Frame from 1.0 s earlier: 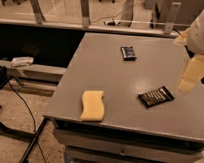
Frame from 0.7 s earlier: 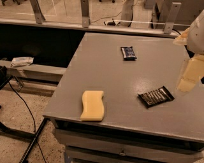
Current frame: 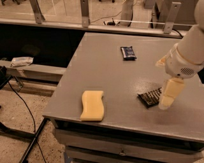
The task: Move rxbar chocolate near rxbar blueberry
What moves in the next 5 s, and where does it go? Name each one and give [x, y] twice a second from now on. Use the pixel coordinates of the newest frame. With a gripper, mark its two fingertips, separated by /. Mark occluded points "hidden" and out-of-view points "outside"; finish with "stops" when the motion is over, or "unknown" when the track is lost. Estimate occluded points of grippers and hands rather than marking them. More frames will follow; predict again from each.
black chocolate rxbar: [156, 97] [156, 97] [156, 97] [157, 97] [157, 92] [157, 81] [160, 60] [151, 46] [142, 31] [135, 40] [124, 56]
robot gripper: [163, 108]/[157, 65] [155, 114]/[149, 73] [154, 111]/[149, 79] [151, 107]/[147, 87] [149, 99]/[147, 86] [150, 87]/[148, 75] [152, 66]/[151, 54] [143, 50]/[142, 40] [134, 34]/[134, 26] [130, 41]/[131, 32] [127, 55]/[131, 41]

